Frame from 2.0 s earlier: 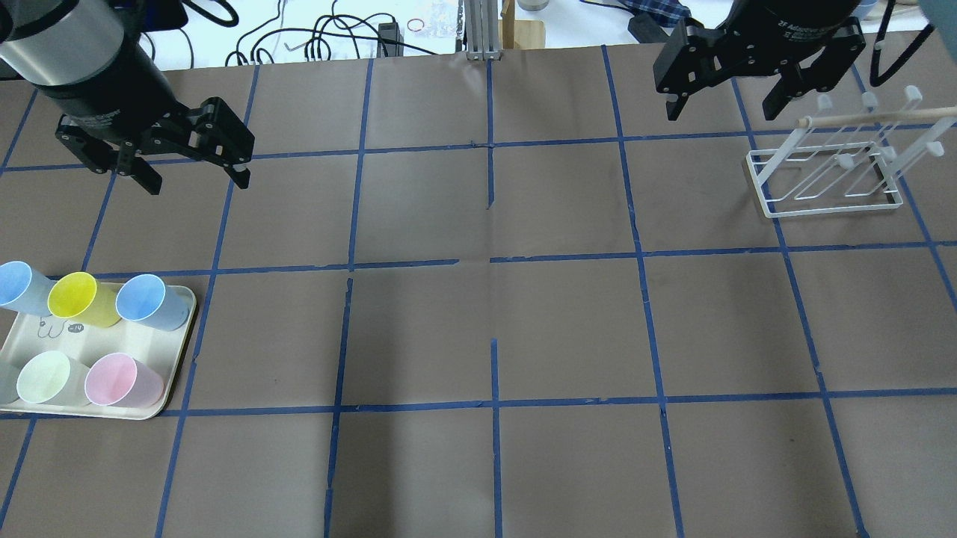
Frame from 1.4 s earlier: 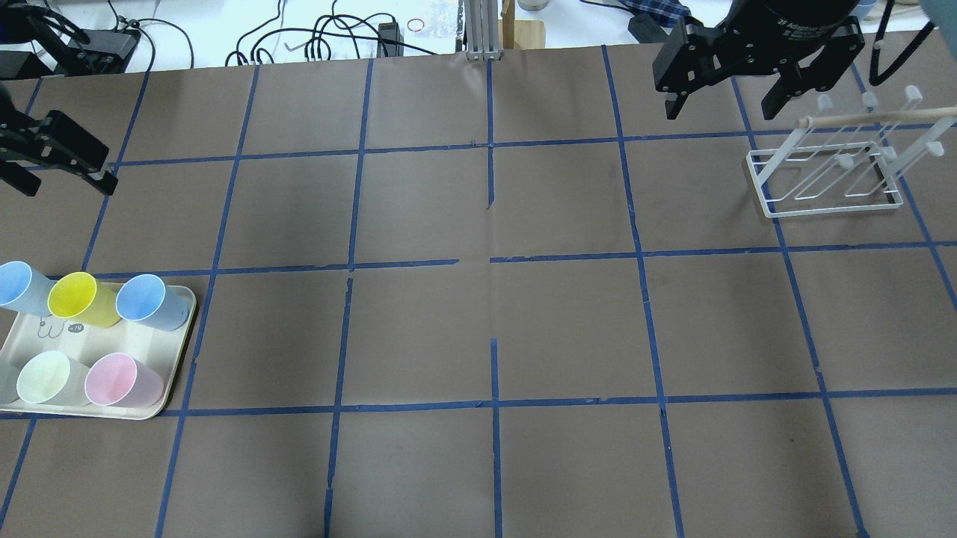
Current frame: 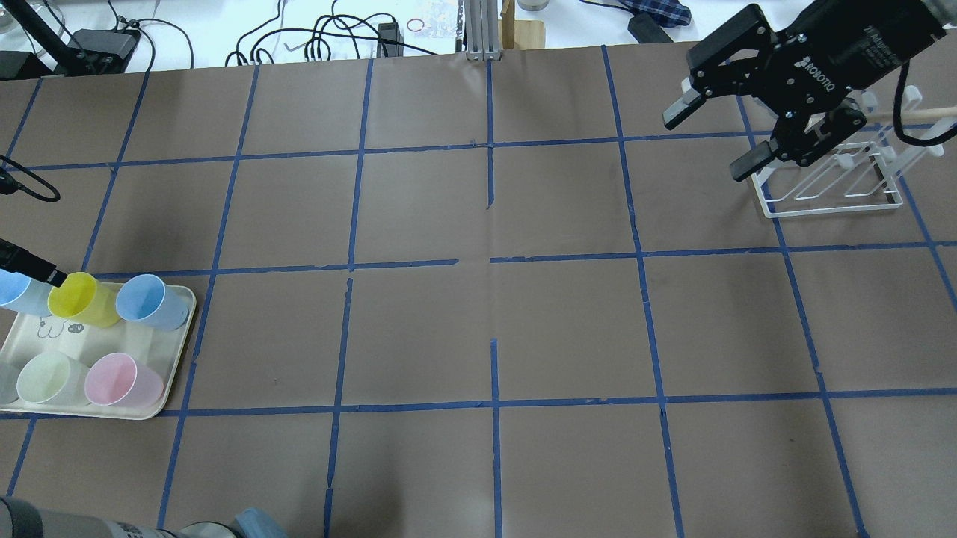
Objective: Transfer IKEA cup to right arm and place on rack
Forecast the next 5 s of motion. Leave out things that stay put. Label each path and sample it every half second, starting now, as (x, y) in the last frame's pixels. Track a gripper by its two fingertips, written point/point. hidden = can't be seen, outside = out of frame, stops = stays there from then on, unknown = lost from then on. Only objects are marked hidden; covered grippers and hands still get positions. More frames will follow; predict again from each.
yellow cup: (84, 299) (84, 299) (84, 299) (84, 299) (84, 300) (84, 303) (78, 299) (66, 280) (105, 234) (199, 173) (294, 123)
robot's left gripper: (17, 262)/(61, 280) (27, 275)/(72, 288) (24, 292)/(69, 301) (30, 297)/(67, 305) (35, 299)/(70, 306) (48, 303)/(67, 307) (54, 299)/(56, 300) (33, 280)/(34, 280) (49, 254)/(50, 253) (175, 197)/(174, 196) (275, 154)/(275, 153)
robot's right gripper: (669, 125)/(731, 171) (625, 65)/(672, 138) outside/(623, 79) outside/(620, 94) (580, 6)/(617, 102) (541, 28)/(581, 113) outside/(562, 86) outside/(558, 77) outside/(557, 76) outside/(556, 78) (510, 11)/(545, 100)

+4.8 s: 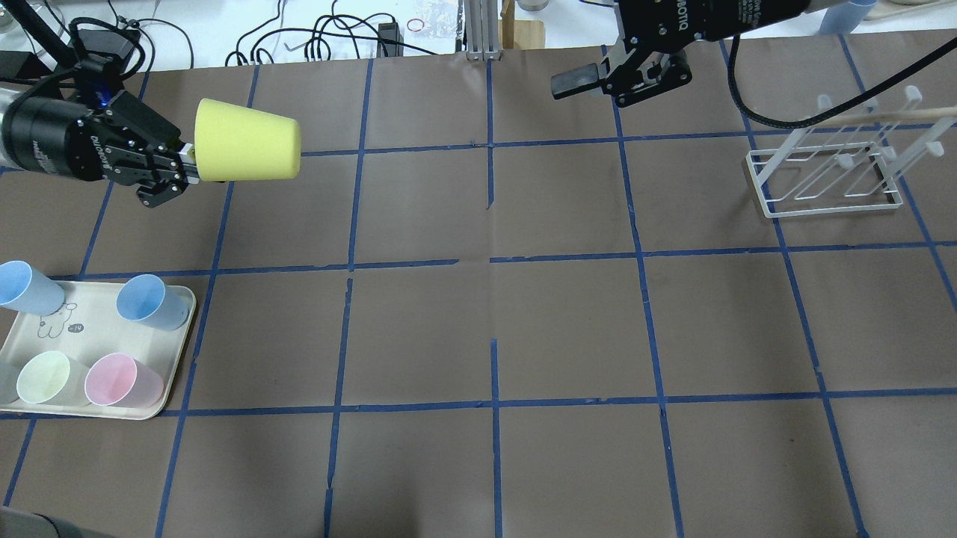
yellow cup: (247, 142) (343, 111) (373, 108) (384, 104) (409, 88) (416, 83) stops
robot's left gripper: (231, 171)/(231, 169) (326, 143)/(325, 141) (357, 144)/(356, 142) (364, 140)/(364, 138) (392, 124)/(392, 122) (395, 120)/(395, 118) stops
robot's right gripper: outside/(551, 87) (500, 26)/(535, 113) (479, 71)/(514, 150) (473, 77)/(506, 151) (453, 74)/(488, 147) (448, 40)/(475, 122) (482, 12)/(499, 98) (446, 35)/(470, 119) (436, 35)/(461, 121) (434, 38)/(457, 117) (431, 45)/(450, 109)

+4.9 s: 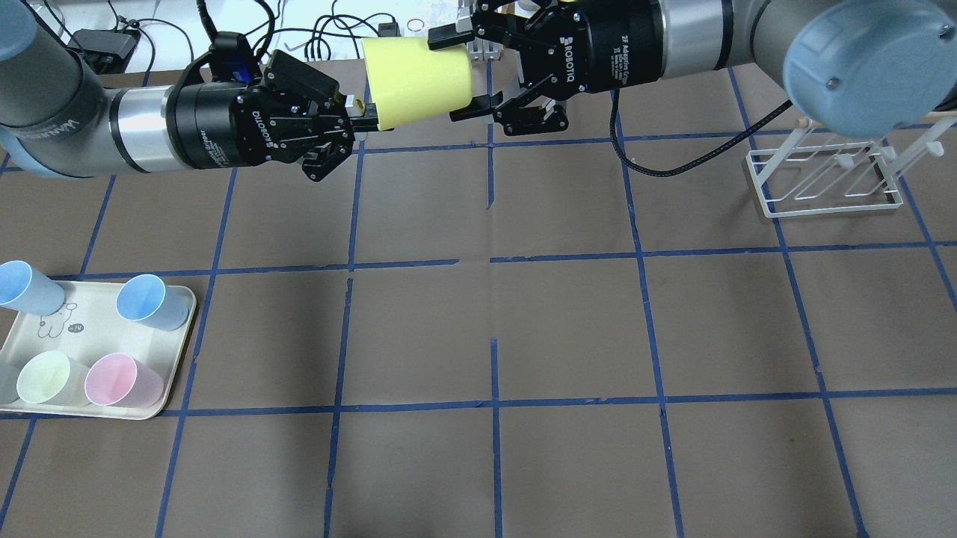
yellow cup: (419, 82) (416, 82) (434, 89) (496, 111) (558, 133) (650, 154) (768, 165) (872, 114) (877, 128) (862, 144) (852, 148)
robot's left gripper: (396, 116)/(395, 114) (396, 117)/(396, 113) (398, 131)/(390, 93) (384, 132)/(370, 74) (313, 130)/(283, 50) (289, 142)/(274, 69) (318, 151)/(322, 85) (285, 190)/(317, 138) (219, 206)/(288, 189) (172, 203)/(254, 202) (195, 199)/(270, 200)
robot's right gripper: (431, 45)/(451, 110) (431, 44)/(450, 107) (435, 44)/(453, 106) (459, 52)/(478, 111) (556, 77)/(577, 125) (641, 147)/(680, 169) (761, 149)/(812, 150) (854, 101)/(913, 97) (864, 114)/(920, 113) (847, 129)/(899, 130) (836, 135)/(886, 135)

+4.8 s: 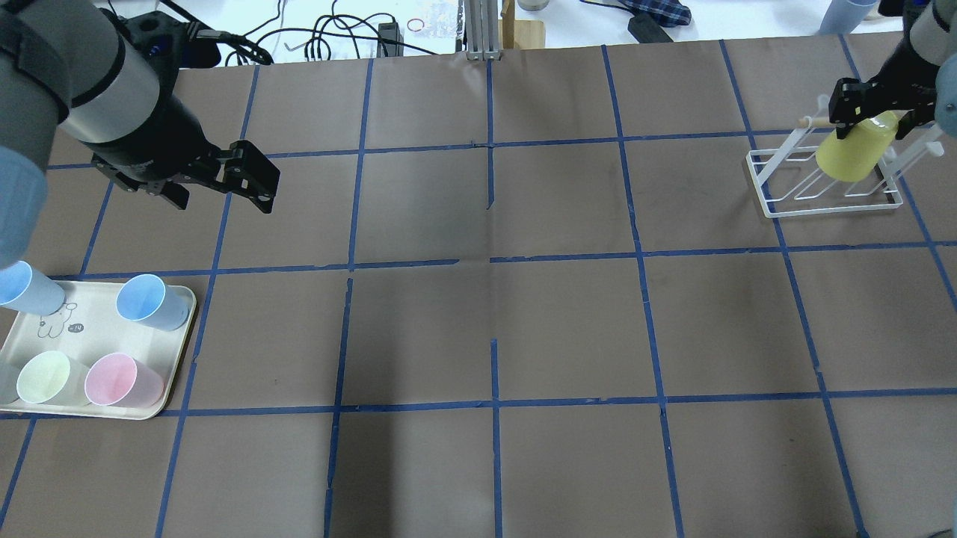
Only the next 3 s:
yellow cup: (857, 146) (846, 154) (833, 181) stops
robot's left gripper: (188, 202)/(266, 205) (176, 189)/(253, 187) (159, 191)/(240, 193) (160, 183)/(242, 180) (165, 180)/(246, 174) stops
robot's right gripper: (842, 131)/(893, 132) (833, 133)/(885, 134) (836, 115)/(910, 116) (816, 117)/(898, 116) (737, 145)/(818, 144) (707, 161)/(791, 156) (706, 141)/(792, 135)

